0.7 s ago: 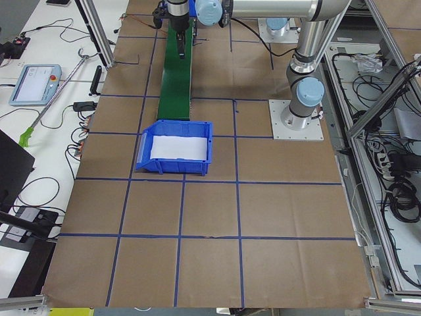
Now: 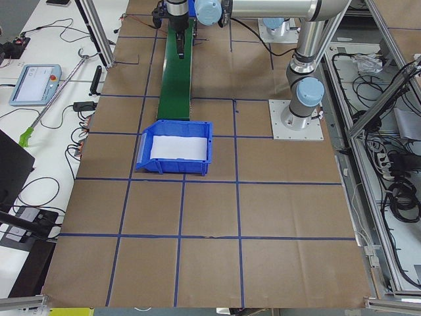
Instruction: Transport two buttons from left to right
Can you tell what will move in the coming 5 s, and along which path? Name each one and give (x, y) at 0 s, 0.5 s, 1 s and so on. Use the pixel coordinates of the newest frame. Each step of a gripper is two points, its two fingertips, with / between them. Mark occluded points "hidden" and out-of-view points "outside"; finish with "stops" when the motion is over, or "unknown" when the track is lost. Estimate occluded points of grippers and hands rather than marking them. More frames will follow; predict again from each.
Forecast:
robot's right gripper: outside outside (183, 3)/outside (181, 2)/outside outside outside outside outside outside stops

